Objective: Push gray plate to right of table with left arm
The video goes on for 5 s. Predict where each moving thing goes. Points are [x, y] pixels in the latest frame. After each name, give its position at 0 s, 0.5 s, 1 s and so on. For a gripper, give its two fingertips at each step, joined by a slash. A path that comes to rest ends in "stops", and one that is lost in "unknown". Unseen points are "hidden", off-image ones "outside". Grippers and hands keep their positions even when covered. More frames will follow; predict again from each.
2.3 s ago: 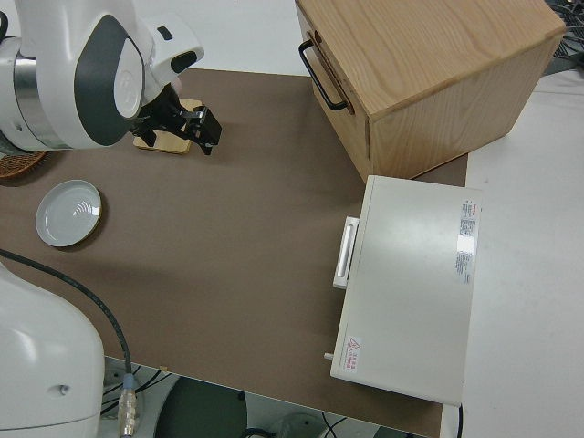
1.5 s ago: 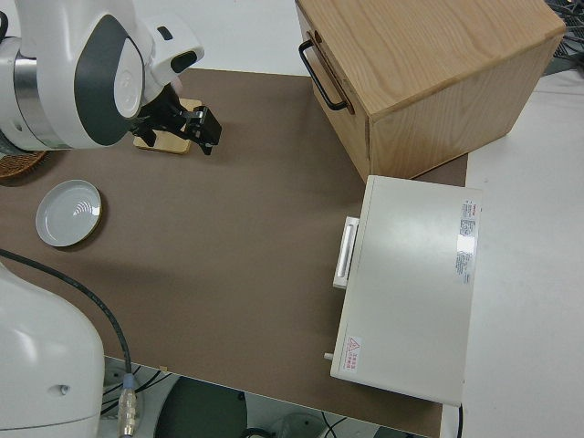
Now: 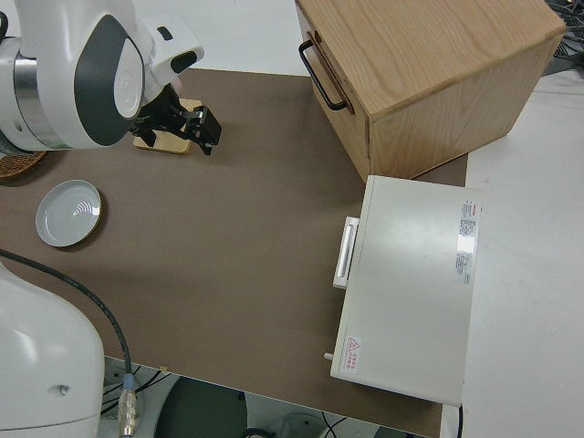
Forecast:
gray plate: [68, 213] [68, 213] [68, 213] [68, 213] [68, 213] [68, 213] [68, 213] [68, 213] [69, 213] [69, 214] [83, 219]
left gripper: outside outside outside outside outside [32, 209]/[4, 213] [34, 211]/[13, 215] [39, 215]/[30, 219] [40, 216]/[36, 220] [41, 216]/[37, 220] [54, 221]/[50, 224]

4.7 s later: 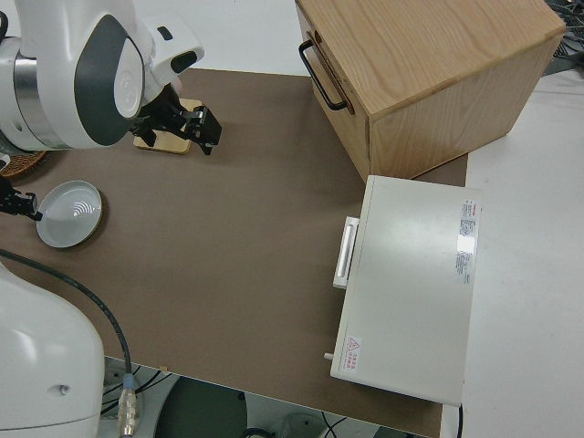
gray plate: [69, 214] [89, 221] [110, 227] [131, 232] [147, 235] [162, 236] [177, 237] [183, 239] [188, 241] [193, 243] [193, 243]
left gripper: [41, 216]/[37, 220] [60, 223]/[57, 227] [80, 231]/[77, 234] [101, 238]/[97, 242] [116, 242]/[113, 245] [131, 244]/[128, 247] [145, 245]/[142, 249] [152, 245]/[142, 250] [159, 245]/[142, 252] [162, 244]/[138, 251] [121, 218]/[93, 223]

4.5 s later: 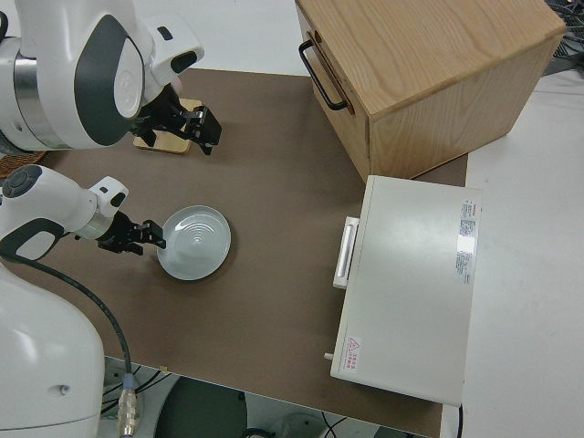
left gripper: [165, 245]/[141, 253] [124, 220]/[96, 225] [83, 195]/[51, 197] outside outside outside outside outside outside outside outside

